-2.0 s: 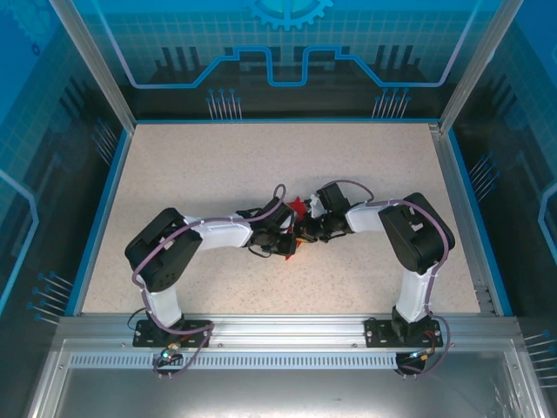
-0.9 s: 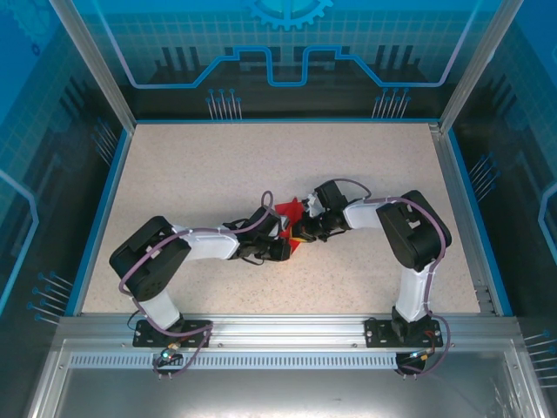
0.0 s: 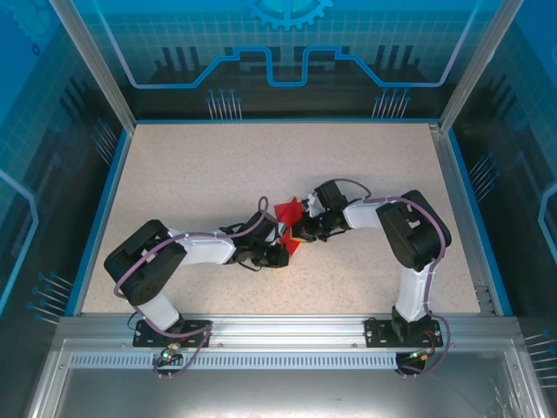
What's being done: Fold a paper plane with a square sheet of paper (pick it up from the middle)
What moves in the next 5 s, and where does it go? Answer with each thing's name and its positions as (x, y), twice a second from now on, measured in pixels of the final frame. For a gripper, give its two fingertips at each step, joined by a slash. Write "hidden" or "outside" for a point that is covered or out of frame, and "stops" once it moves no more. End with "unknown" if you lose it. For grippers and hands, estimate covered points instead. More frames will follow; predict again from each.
robot's left gripper: (286, 263)/(287, 263) (286, 263)/(287, 263) (289, 249)/(290, 249) (287, 250)/(288, 250) (287, 250)/(287, 250) (287, 250)/(287, 250) (283, 249)/(284, 249) (283, 249)/(283, 249) (281, 253)/(281, 253) (281, 254)/(285, 254) (275, 231)/(284, 232)
robot's right gripper: (292, 238)/(292, 238) (292, 238)/(292, 238) (292, 238)/(292, 238) (291, 236)/(292, 237) (289, 229)/(291, 230) (289, 226)/(290, 227) (288, 221)/(289, 222) (290, 212)/(291, 213) (298, 198)/(299, 198) (306, 195)/(310, 197) (292, 216)/(299, 220)

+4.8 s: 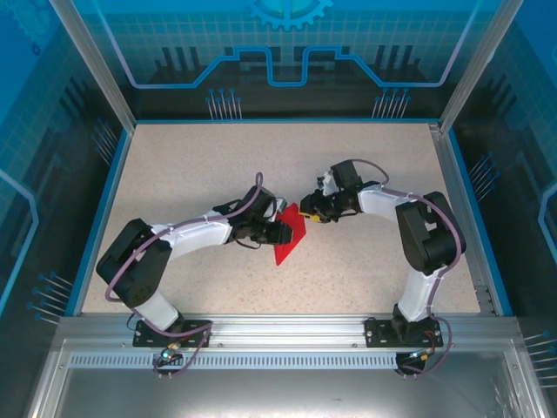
red folded paper: (288, 229) (288, 229) (288, 229) (288, 229) (287, 229) (285, 230) (285, 230) (281, 218) (278, 199) (278, 195) (278, 195)
robot's left gripper: (282, 238)/(289, 238) (272, 231)/(282, 232) (273, 237)/(278, 238) (274, 238)/(277, 238) (275, 237)/(277, 237) (273, 238)/(276, 238) (271, 236)/(276, 235) (257, 225)/(271, 220) (249, 233)/(262, 218) (261, 226)/(269, 211) (271, 212)/(274, 207)
robot's right gripper: (299, 212)/(306, 216) (289, 217)/(296, 221) (287, 225)/(295, 229) (284, 226)/(292, 230) (281, 227)/(287, 231) (281, 231)/(284, 233) (282, 235)/(283, 235) (280, 223)/(280, 223) (276, 202)/(276, 202) (273, 197)/(273, 197) (274, 197)/(274, 197)

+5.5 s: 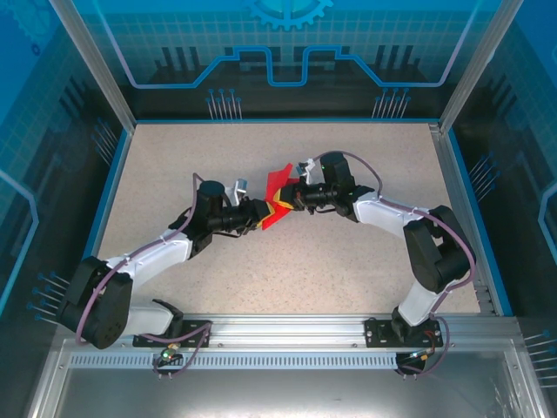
red folded paper: (278, 194) (279, 196) (261, 180) (273, 201) (286, 221) (290, 229) stops
robot's left gripper: (272, 214)/(274, 211) (272, 213)/(272, 213) (253, 202)/(254, 202) (261, 217)/(261, 218) (281, 237)/(282, 242) (280, 230)/(295, 244) (246, 239)/(263, 237) (252, 237)/(268, 233) (258, 237)/(272, 233) (264, 237)/(276, 232) (270, 238)/(277, 235)
robot's right gripper: (275, 199)/(275, 199) (275, 199)/(278, 202) (303, 193)/(310, 199) (325, 186)/(333, 193) (325, 186)/(333, 193) (315, 200)/(324, 206) (289, 233)/(296, 235) (285, 239)/(290, 240) (290, 242)/(292, 243) stops

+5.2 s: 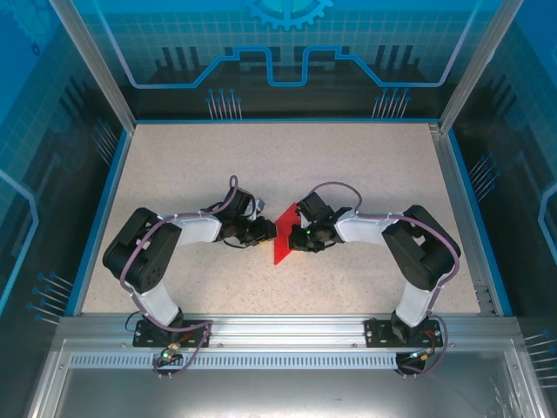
robot's left gripper: (271, 238)/(276, 236) (275, 233)/(278, 232) (272, 235)/(278, 234) (274, 237)/(275, 237) (276, 237)/(276, 237) (281, 237)/(281, 237) (289, 239)/(289, 239) stops

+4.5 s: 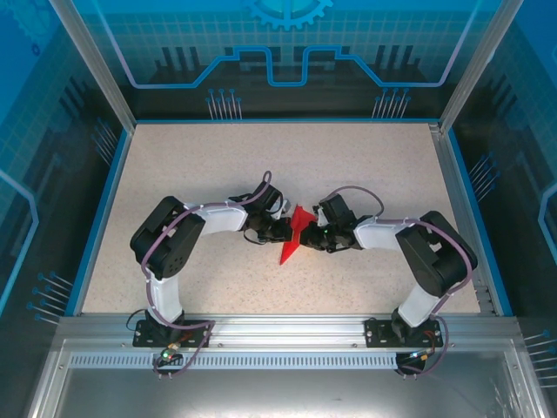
robot's left gripper: (290, 240)/(290, 240) (290, 237)/(291, 237) (293, 238)/(293, 238) (296, 240)/(296, 240) (297, 241)/(297, 241) (295, 241)/(298, 241) (296, 241)/(302, 240) (298, 241)/(300, 241) (298, 241)/(299, 241) (295, 244)/(297, 244) (293, 248)/(295, 249)
robot's right gripper: (301, 241)/(303, 242) (301, 242)/(302, 243) (301, 242)/(302, 243) (300, 242)/(302, 243) (300, 242)/(302, 243) (302, 241)/(304, 242) (312, 227)/(313, 228) (306, 224)/(307, 225) (302, 231)/(303, 231) stops

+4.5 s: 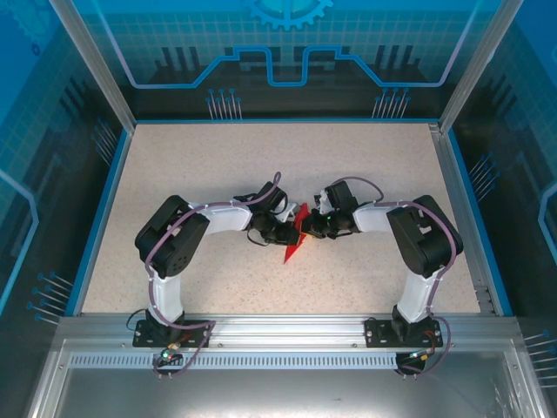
robot's left gripper: (295, 244)/(297, 244) (293, 248)/(295, 249) (291, 251)/(293, 252) (287, 258)/(289, 258) (283, 264)/(284, 265) (277, 273)/(277, 274) (295, 245)/(296, 246) (288, 249)/(289, 249) stops
robot's right gripper: (301, 231)/(303, 231) (301, 231)/(302, 232) (301, 231)/(302, 232) (301, 232)/(301, 232) (301, 232)/(301, 232) (301, 232)/(301, 232) (301, 231)/(301, 232) (301, 231)/(301, 231) (300, 230)/(303, 232) (289, 235)/(290, 236) (288, 232)/(290, 233)

